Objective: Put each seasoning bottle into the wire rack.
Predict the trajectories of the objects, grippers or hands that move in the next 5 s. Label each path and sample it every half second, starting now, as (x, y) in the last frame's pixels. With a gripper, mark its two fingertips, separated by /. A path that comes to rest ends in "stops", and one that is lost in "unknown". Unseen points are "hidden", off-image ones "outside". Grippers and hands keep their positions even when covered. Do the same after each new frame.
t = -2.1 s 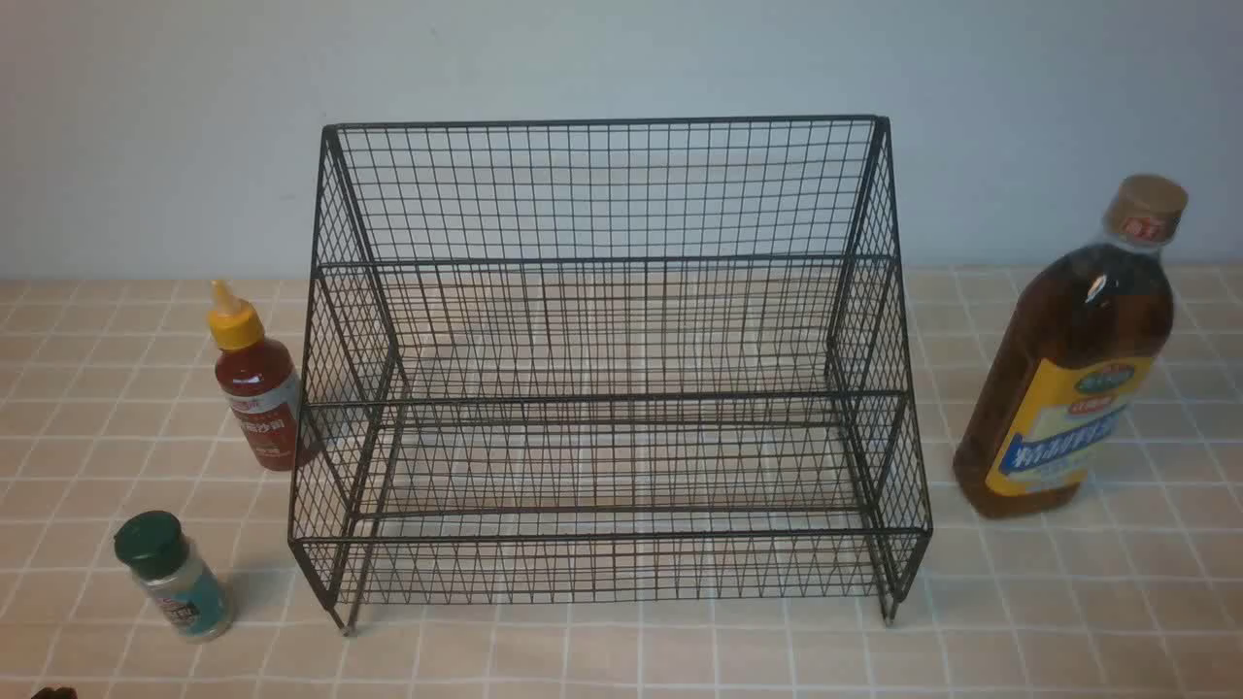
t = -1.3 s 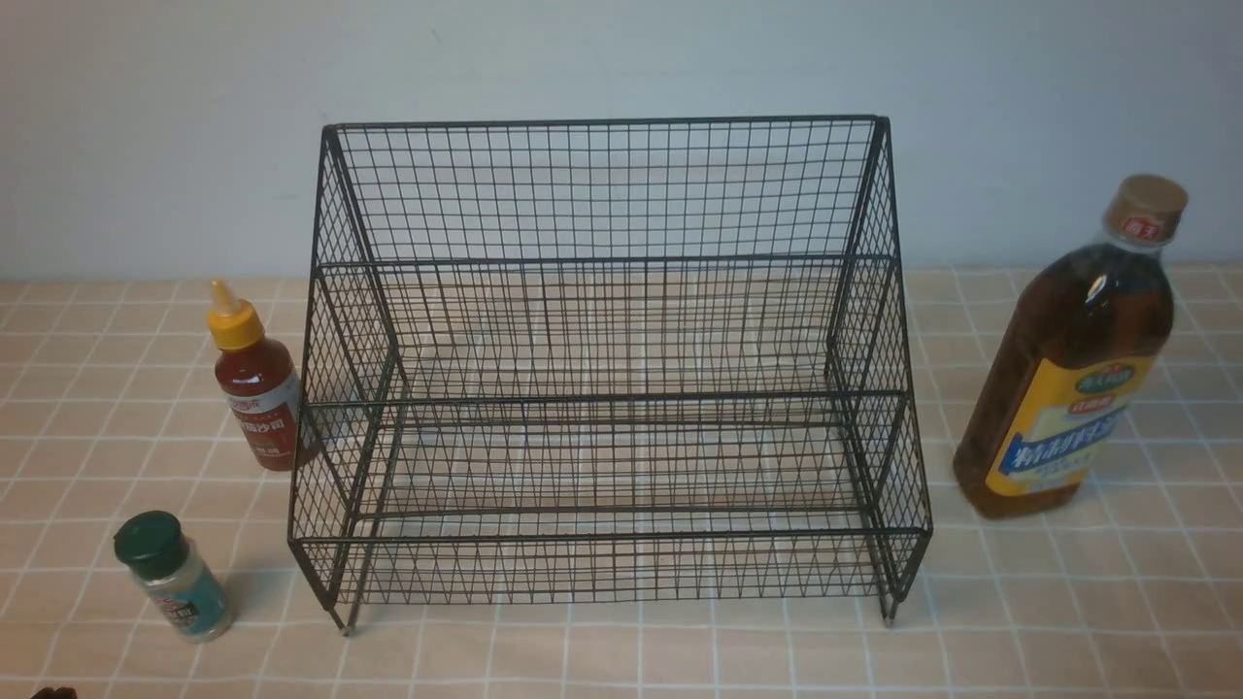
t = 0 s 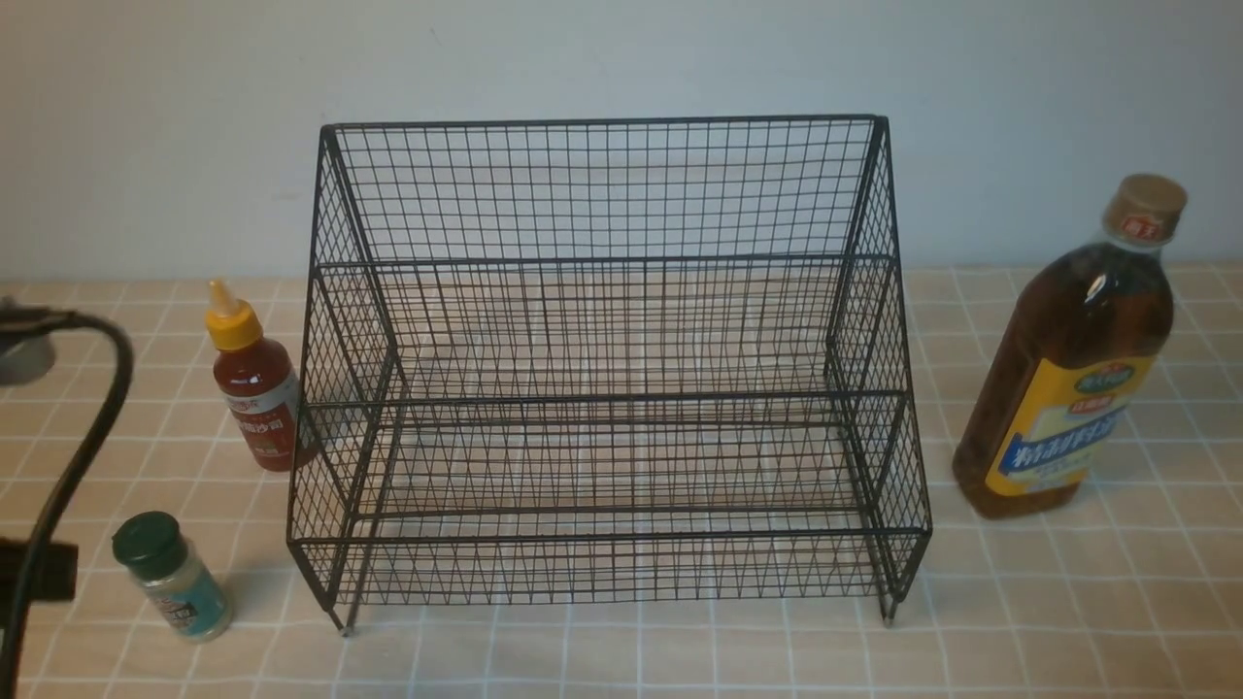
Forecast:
small shaker jar with green cap: (175, 579) (175, 579) (175, 579) (168, 571) (66, 460) (281, 430) (391, 470) (397, 502) stops
robot's left gripper: outside (96, 553)/(102, 552) (76, 522)/(171, 520) (118, 559)/(194, 557) (8, 434)/(82, 435) (275, 386)/(343, 393) (364, 449)/(422, 457) (367, 479)/(437, 490) (274, 291)/(284, 292) (107, 306)/(130, 305) (156, 318)/(239, 322)

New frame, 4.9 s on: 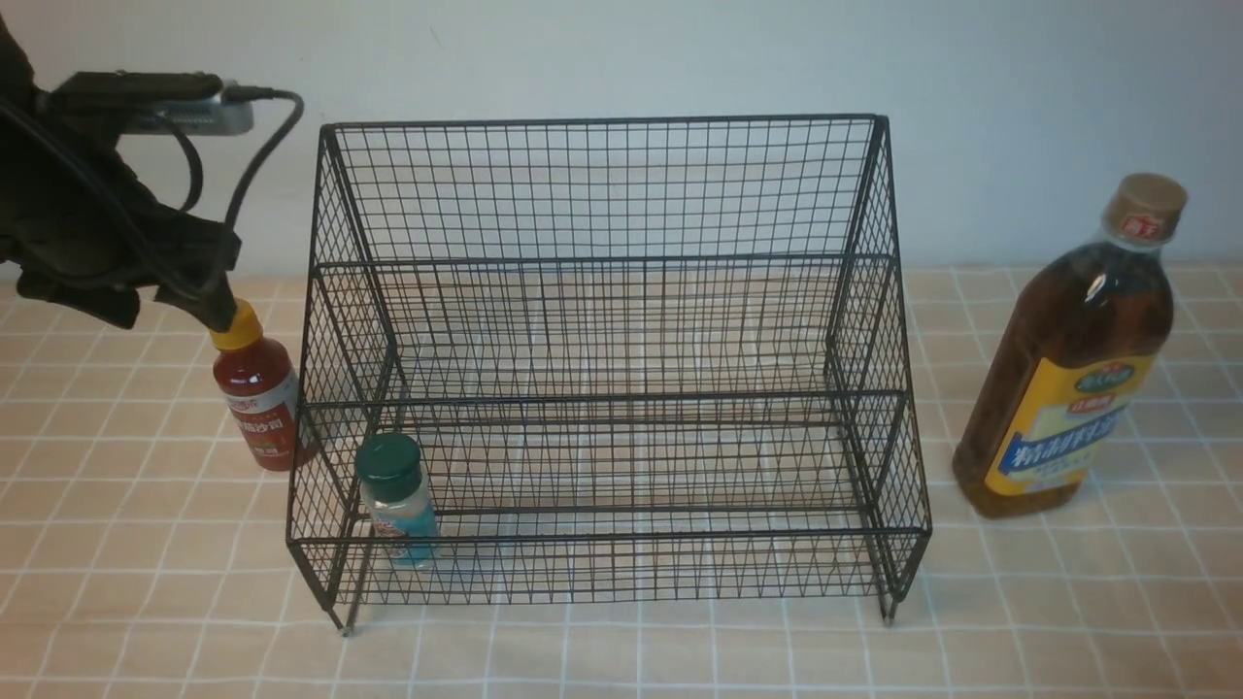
red sauce bottle with yellow nozzle: (258, 386) (256, 385) (200, 351) (201, 285) (396, 241) (435, 365) (439, 396) stops
robot's left gripper: (139, 315)/(220, 319) (187, 335)/(264, 339) (202, 345)/(244, 347) (46, 125)/(109, 133) (346, 149)/(399, 159) (410, 296)/(455, 306) (412, 337)/(458, 348) (391, 290)/(451, 305) (167, 71)/(167, 71) outside outside

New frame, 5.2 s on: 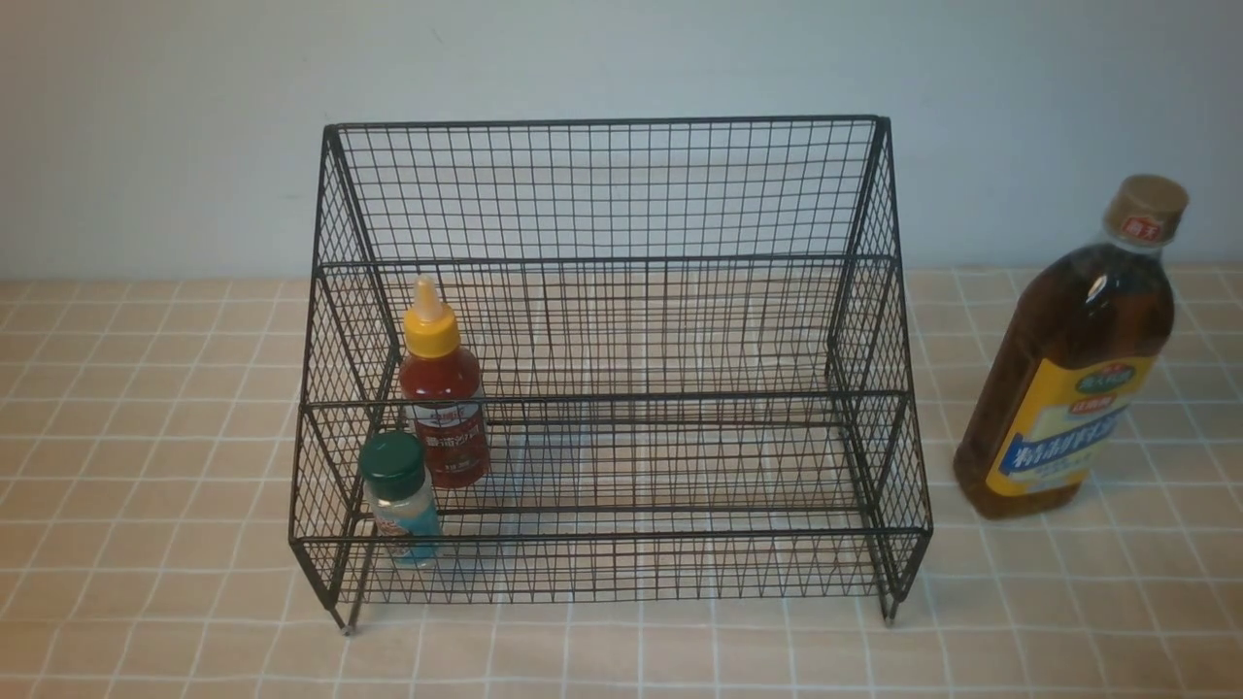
large amber cooking wine bottle: (1068, 361) (1068, 361) (1068, 361) (1068, 361) (1068, 361) (1068, 361) (1068, 361) (1068, 361) (1114, 329) (1166, 208) (1025, 116)
robot's right gripper: outside outside outside outside outside outside outside (1124, 138)/(1217, 135) (1085, 219)/(1141, 213) outside outside

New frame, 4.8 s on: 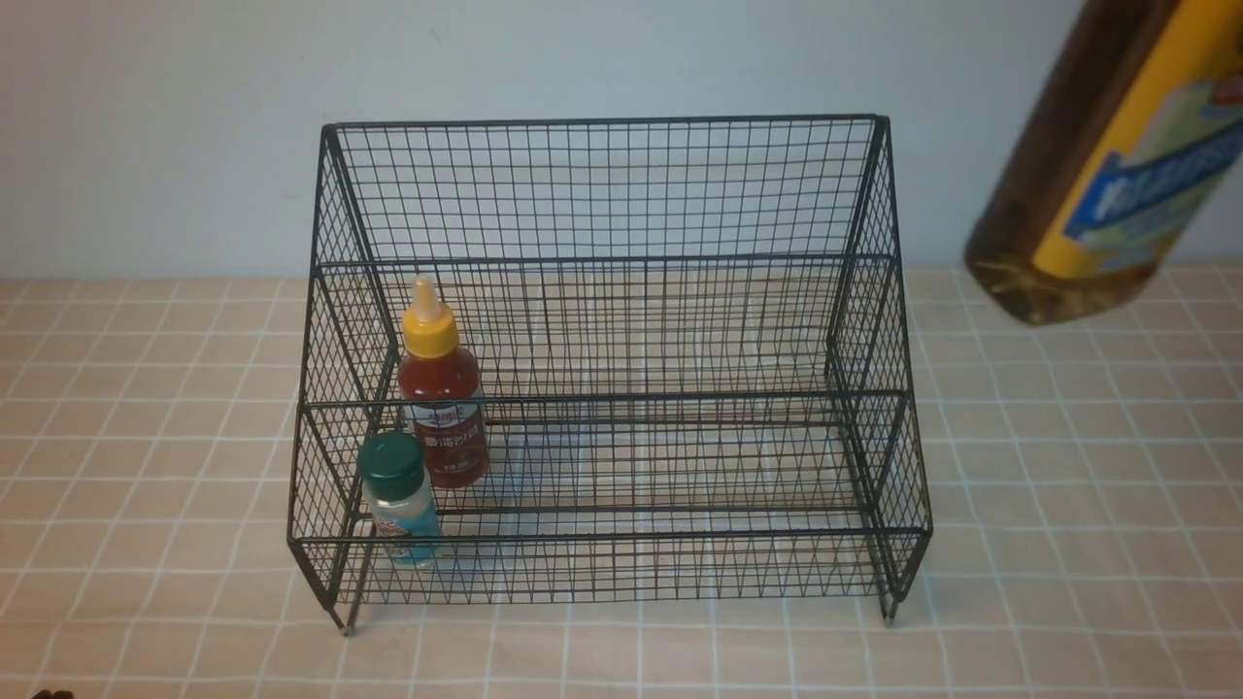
large amber cooking wine bottle: (1142, 101) (851, 140) (847, 154) (844, 169) (848, 174) (855, 171) (874, 168) (864, 169) (846, 171) (830, 118) (813, 52)

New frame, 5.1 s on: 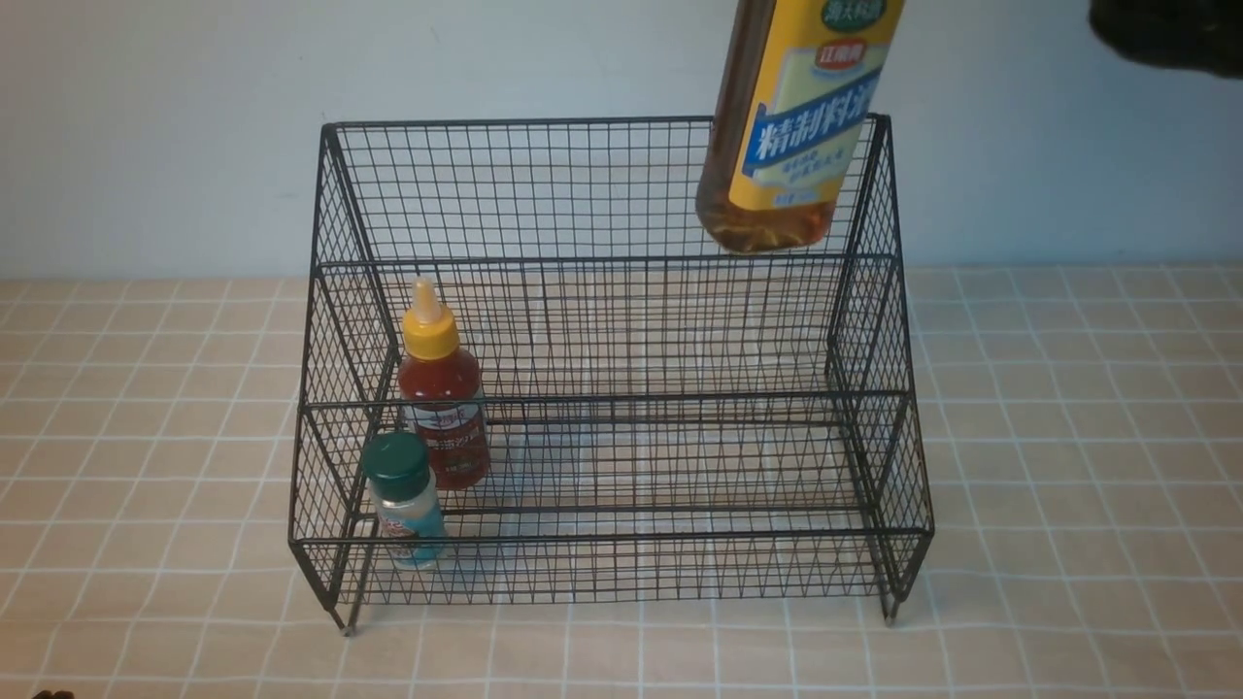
large amber cooking wine bottle: (810, 39) (812, 64) (813, 89) (810, 167) (794, 226) (778, 245) stops
robot's right gripper: outside outside outside outside (759, 34)/(809, 27) (745, 32)/(803, 24) outside outside outside (923, 78)/(924, 78) outside

